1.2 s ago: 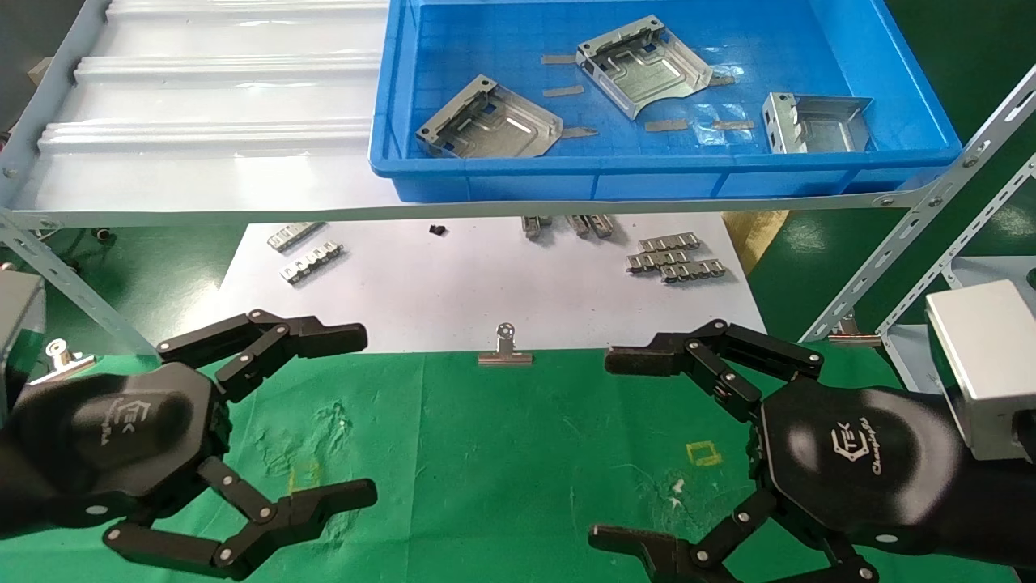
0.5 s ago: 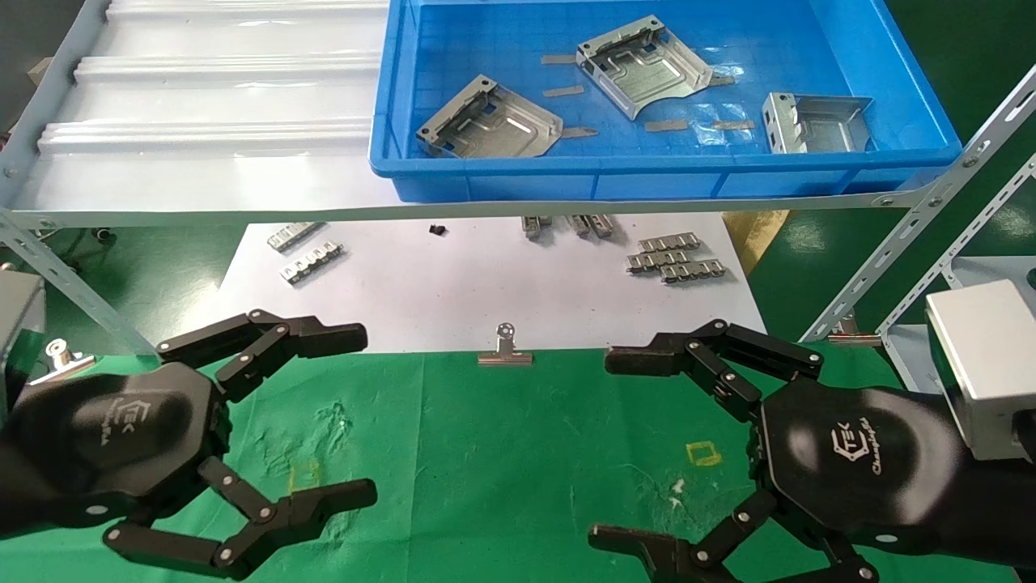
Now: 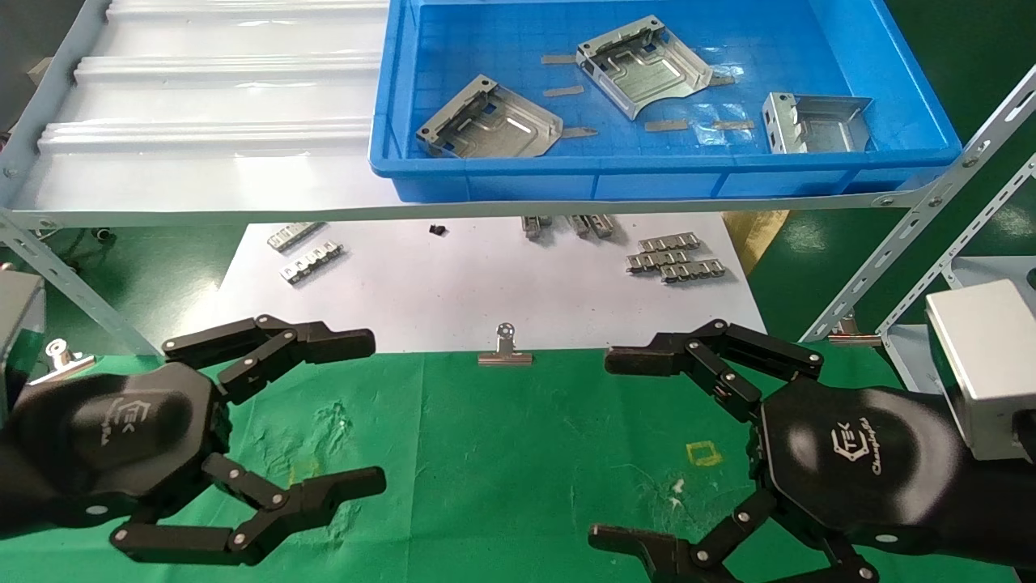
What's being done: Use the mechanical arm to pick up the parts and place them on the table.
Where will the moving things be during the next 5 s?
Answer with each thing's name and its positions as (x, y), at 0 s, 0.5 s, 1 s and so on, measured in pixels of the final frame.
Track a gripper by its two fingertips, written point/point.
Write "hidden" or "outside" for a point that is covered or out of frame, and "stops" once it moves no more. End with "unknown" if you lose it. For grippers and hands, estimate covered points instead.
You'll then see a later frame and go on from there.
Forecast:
silver metal bracket: (643, 66) (643, 66) (643, 66) (643, 66) (643, 66) (643, 66) (644, 64) (632, 53) (613, 46) (602, 80) (616, 190)
left gripper: (372, 342)/(384, 479) (384, 364)/(392, 446) (397, 387)/(400, 413) (395, 392)/(398, 408) (396, 388)/(399, 412) (391, 369)/(400, 436) (377, 348)/(387, 468) (368, 339)/(378, 485) stops
right gripper: (607, 360)/(589, 536) (593, 337)/(571, 503) (580, 314)/(554, 470) (548, 94)/(547, 130) (553, 76)/(557, 86) (553, 88)/(559, 97) (567, 86)/(573, 94) (573, 70)/(577, 78) (570, 63)/(575, 71) (571, 117)/(575, 126) (600, 244)/(603, 254)

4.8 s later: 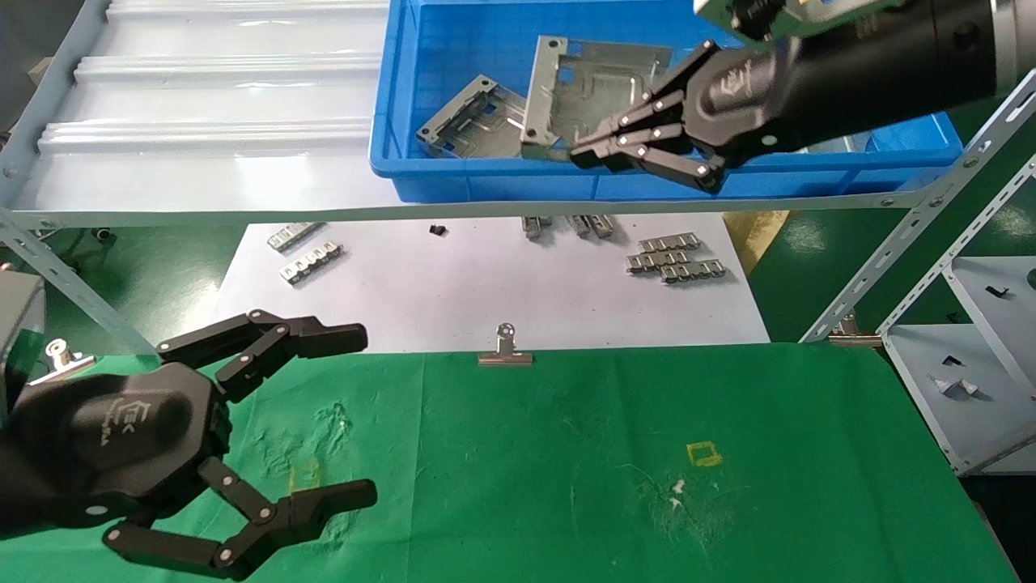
silver metal bracket: (596, 100) (646, 324) (705, 456) (712, 451) stops
right gripper: (571, 149)/(575, 159) (642, 386)/(645, 396) (702, 505)/(703, 514) (710, 492)/(710, 499) (717, 476)/(717, 487) (692, 438)/(696, 478) (661, 404)/(665, 483) (631, 391)/(629, 490) (605, 378)/(594, 489) (592, 367)/(576, 496) (599, 358)/(583, 512)

